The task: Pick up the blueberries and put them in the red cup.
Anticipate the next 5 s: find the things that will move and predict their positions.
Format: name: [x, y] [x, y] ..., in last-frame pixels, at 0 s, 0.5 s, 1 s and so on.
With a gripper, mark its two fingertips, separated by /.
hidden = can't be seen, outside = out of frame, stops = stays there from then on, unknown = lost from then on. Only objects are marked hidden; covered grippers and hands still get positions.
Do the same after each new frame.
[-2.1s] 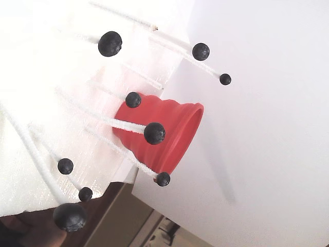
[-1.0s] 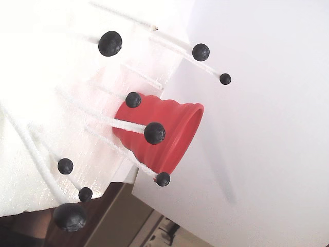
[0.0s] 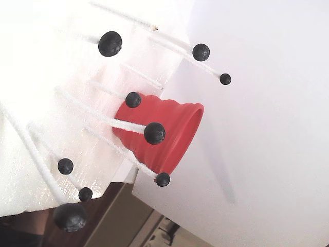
black gripper with pink fingertips: outside outside outside outside [288, 238]/[276, 246] [277, 204]/[265, 218] [252, 183]/[244, 201] [219, 171]/[215, 193] [186, 160]/[186, 186] [152, 148]/[157, 178] [148, 138]/[154, 167]

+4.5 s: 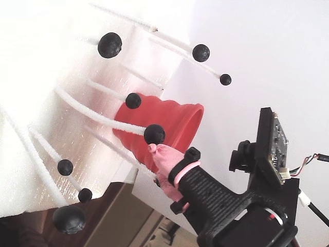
blueberry: [154, 134] [154, 134] [154, 135] [154, 135] [154, 136] [155, 137] [175, 141] [209, 147] [233, 159] [246, 168] [248, 177]
black gripper with pink fingertips: [152, 148]/[157, 178] [148, 138]/[154, 167] [143, 127]/[151, 156] [139, 116]/[148, 145] [139, 117]/[149, 146] [139, 118]/[150, 147] [161, 121]/[170, 149] [199, 125]/[202, 153] [226, 139]/[226, 163] [241, 150]/[239, 172] [245, 160]/[241, 181]

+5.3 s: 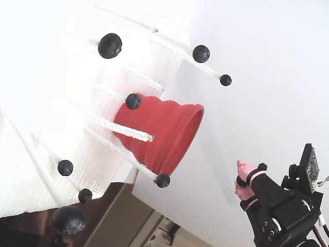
blueberry: [243, 181] [232, 184] [225, 176] hidden hidden hidden hidden hidden hidden hidden hidden
black gripper with pink fingertips: [240, 164]/[236, 185] [228, 168]/[226, 189] [221, 161]/[219, 181] [220, 154]/[218, 174] [220, 146]/[219, 168] [222, 136]/[221, 159] [230, 117]/[229, 141] [238, 99]/[236, 122] [234, 87]/[232, 110] [224, 77]/[223, 101] [223, 69]/[222, 94]

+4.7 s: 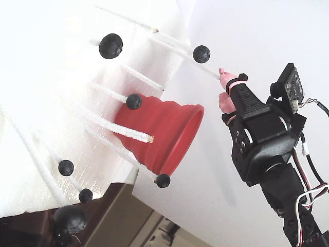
blueberry: hidden hidden [227, 78] [227, 79] [227, 79] [228, 81] [236, 85] [248, 104] [257, 127] [263, 140] [270, 153]
black gripper with pink fingertips: [222, 72]/[221, 96] [225, 66]/[224, 91] [227, 63]/[225, 87] [225, 64]/[224, 87] [223, 65]/[223, 86] [224, 66]/[224, 86] [232, 69]/[231, 90] [246, 89]/[244, 110] [256, 112]/[251, 133] [264, 125]/[257, 145] [272, 139]/[263, 158]

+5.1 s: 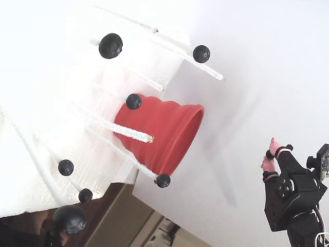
blueberry: [270, 154] [248, 165] hidden hidden hidden hidden hidden hidden hidden hidden hidden
black gripper with pink fingertips: [273, 140]/[264, 160] [250, 151]/[241, 171] [235, 157]/[226, 179] [222, 162]/[211, 187] [205, 160]/[196, 186] [199, 157]/[191, 185] [203, 156]/[194, 184] [203, 165]/[193, 194] [196, 179]/[186, 207] [185, 180]/[177, 208] [176, 178]/[168, 206]

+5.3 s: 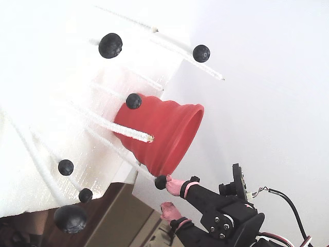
blueberry: [161, 182] [167, 172] [162, 182] [164, 178] [164, 179] [164, 179] [164, 180] [164, 181] [163, 183] [178, 184] [186, 188]
black gripper with pink fingertips: [169, 178]/[162, 206] [174, 165]/[167, 193] [168, 165]/[162, 193] [170, 162]/[164, 190] [164, 162]/[160, 190] [164, 162]/[159, 190] [162, 163]/[158, 190] [160, 165]/[157, 190] [159, 168]/[156, 191] [174, 168]/[170, 191] [182, 172]/[178, 196]

